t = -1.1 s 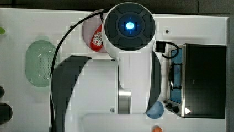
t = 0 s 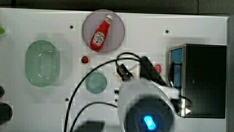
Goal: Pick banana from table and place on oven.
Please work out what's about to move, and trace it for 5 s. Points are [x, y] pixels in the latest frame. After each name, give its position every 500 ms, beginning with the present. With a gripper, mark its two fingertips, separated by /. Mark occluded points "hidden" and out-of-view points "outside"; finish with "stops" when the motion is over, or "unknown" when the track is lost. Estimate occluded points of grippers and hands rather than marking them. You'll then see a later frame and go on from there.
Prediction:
peeled yellow banana: [127, 76] [127, 76] [127, 76] [127, 78] [127, 78] [127, 76] [132, 72] [156, 66] [197, 74] [204, 81] [203, 83]
gripper: [138, 92]/[124, 72] [131, 90]/[122, 76] [132, 86]/[123, 73] [133, 88]/[126, 76] [125, 78]/[121, 73] [128, 79]/[124, 73] [134, 75]/[129, 68] [164, 68]/[159, 59] [206, 77]/[200, 70] [218, 88]/[213, 80] [213, 89]/[204, 78]

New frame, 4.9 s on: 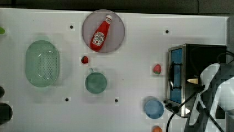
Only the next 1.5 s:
gripper: [215, 87]/[207, 78] [215, 89]/[201, 74] [203, 88]/[186, 71] [151, 78]/[135, 55]

